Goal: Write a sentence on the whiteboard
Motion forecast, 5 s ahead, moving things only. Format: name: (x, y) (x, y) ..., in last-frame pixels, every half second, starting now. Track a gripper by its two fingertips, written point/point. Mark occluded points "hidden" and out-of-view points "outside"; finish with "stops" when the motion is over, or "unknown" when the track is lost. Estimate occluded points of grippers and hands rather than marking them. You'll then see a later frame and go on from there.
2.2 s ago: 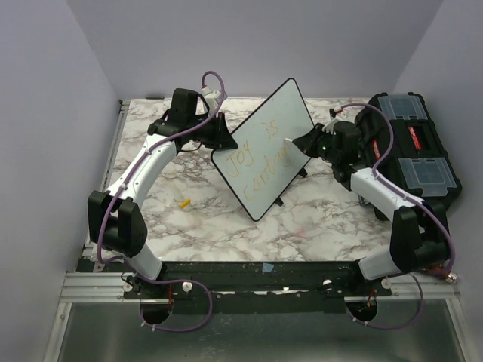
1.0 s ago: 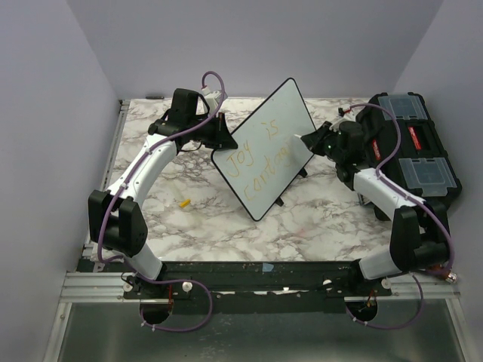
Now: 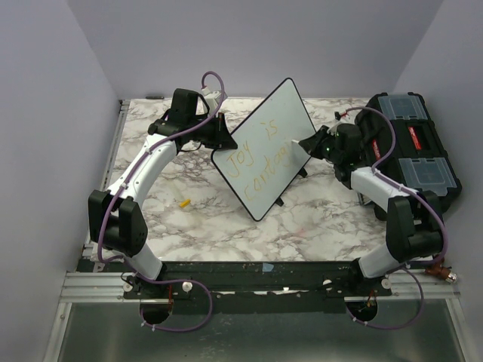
white marker pen: (307, 144) (307, 149) (308, 145) (309, 142) (308, 140) (311, 138) (311, 137) (311, 138) (312, 141) (312, 137) (312, 131)
robot's right gripper: (300, 143)/(301, 143) (300, 147)/(302, 147) (303, 144)/(304, 144) (302, 140)/(303, 140) (300, 139)/(301, 140) (307, 130)/(309, 130) (305, 137)/(306, 137) (304, 134)/(305, 134) (305, 141)/(307, 142) (305, 133)/(307, 134) (305, 128)/(306, 129)

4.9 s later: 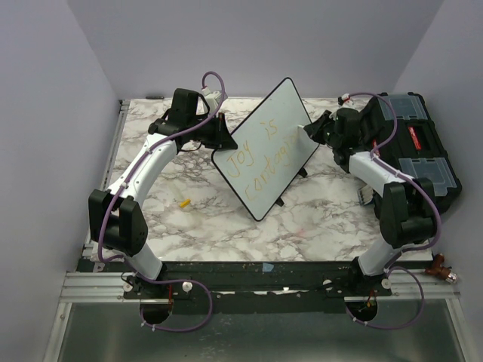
white marker pen: (312, 130) (312, 135) (315, 141) (318, 138) (320, 130) (320, 129) (317, 130) (317, 132) (319, 134) (320, 134) (319, 140)
robot's right gripper: (305, 128)/(306, 129) (305, 134)/(306, 134) (307, 138)/(308, 138) (312, 139)/(313, 139) (314, 127)/(316, 127) (313, 126)/(314, 127) (309, 126)/(310, 127) (309, 133)/(311, 133) (311, 132)/(313, 133) (313, 132)/(314, 133) (313, 141)/(314, 142)

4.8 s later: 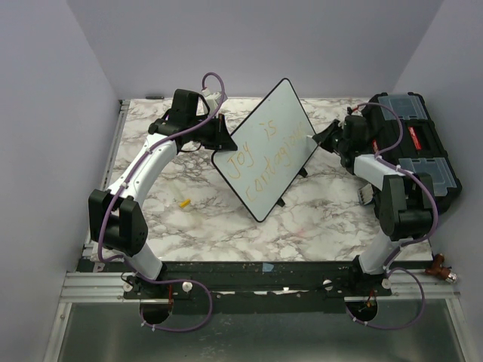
black-framed whiteboard: (266, 150) (266, 150) (266, 150) (265, 152) (264, 153) (265, 156) (266, 160) (268, 163) stops
white marker pen: (321, 139) (317, 142) (325, 127) (327, 138) (326, 144) stops
robot's left gripper: (236, 148)/(237, 148) (237, 147)/(237, 147) (237, 147)/(238, 147) (235, 152)/(236, 152) (234, 152)/(235, 152) (231, 158)/(234, 158) (230, 169)/(236, 169) (233, 172)/(240, 173) (233, 173)/(244, 175) (228, 170)/(243, 172) (201, 155)/(218, 156)
robot's right gripper: (313, 138)/(314, 138) (310, 139)/(311, 140) (319, 124)/(320, 125) (321, 133)/(322, 134) (320, 141)/(322, 141) (320, 142)/(321, 143) stops

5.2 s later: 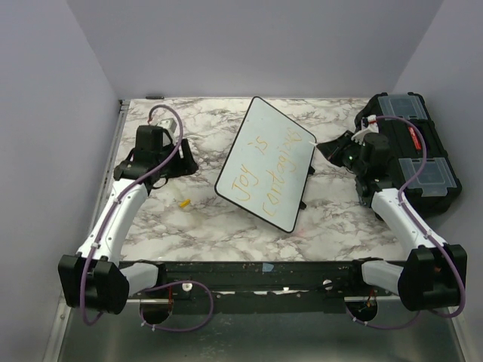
white marker pen: (325, 148) (324, 150) (323, 152) (323, 152) (322, 153) (322, 154) (321, 155) (318, 154) (310, 143) (302, 139) (296, 132)
yellow marker cap: (185, 203) (185, 203) (187, 203) (195, 203) (203, 202) (211, 200) hidden hidden (204, 180) (193, 157) (213, 152)
robot's left gripper: (182, 168)/(199, 166) (174, 199)/(187, 192) (180, 201)/(190, 195) (194, 204)/(203, 199) (203, 204)/(210, 201) (210, 200)/(214, 198) (213, 199)/(214, 198) (211, 202)/(212, 201) (204, 185)/(205, 185) (190, 161)/(191, 161) (207, 154)/(208, 155)
robot's right gripper: (319, 145)/(321, 146) (317, 147)/(318, 148) (317, 150)/(318, 150) (316, 151)/(318, 151) (316, 151)/(318, 151) (316, 152)/(317, 152) (315, 153)/(316, 154) (312, 153)/(313, 153) (305, 141)/(306, 141) (298, 138)/(298, 138) (293, 131)/(293, 130)

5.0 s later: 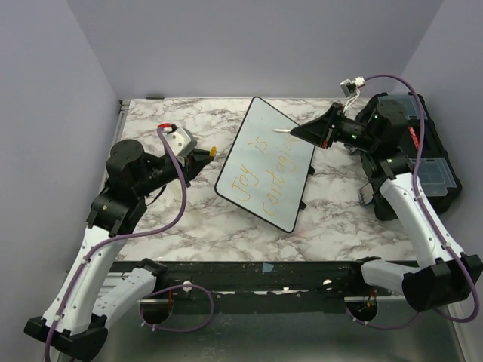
white marker pen: (296, 132) (297, 134) (279, 149) (273, 149) (274, 149) (274, 150) (273, 153) stops
yellow marker cap: (213, 152) (229, 152) (244, 155) (246, 156) stops
robot's left gripper: (212, 154)/(213, 155) (227, 154)/(228, 156) (243, 156)/(243, 157) stops
robot's right gripper: (292, 131)/(293, 130) (292, 134)/(292, 133) (273, 148)/(274, 147) (269, 149)/(269, 148) (269, 149)/(270, 148) (269, 149)/(270, 148) (269, 154)/(270, 153) stops

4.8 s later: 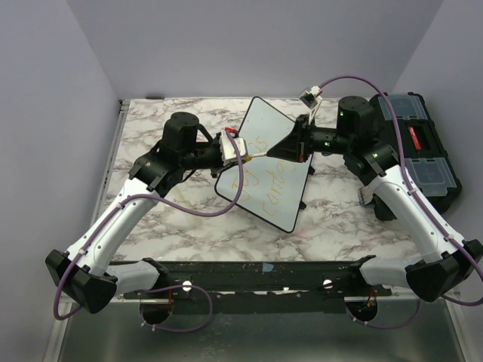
white marker pen: (271, 154) (270, 154) (270, 155) (272, 158) (272, 161) (262, 175) (270, 179) (302, 173) (327, 196) (324, 202) (316, 204)
yellow marker cap: (248, 158) (248, 158) (249, 159) (252, 162) (253, 167) (244, 183) hidden (300, 168) hidden (318, 189) (313, 189)
robot's left gripper: (246, 158)/(246, 160) (245, 158)/(245, 160) (245, 159)/(245, 161) (249, 162)/(249, 163) (251, 166)/(251, 167) (267, 166)/(267, 166) (267, 156)/(269, 176) (247, 132)/(263, 154) (223, 137)/(244, 147) (204, 139)/(228, 147) (188, 141)/(214, 146)
robot's right gripper: (268, 153)/(268, 152) (267, 153)/(268, 152) (268, 153)/(269, 152) (263, 157)/(264, 157) (260, 161)/(261, 160) (255, 177)/(255, 176) (264, 179)/(265, 178) (299, 167)/(301, 166) (331, 183)/(333, 184) (337, 186)/(340, 188) (331, 177)/(346, 191)

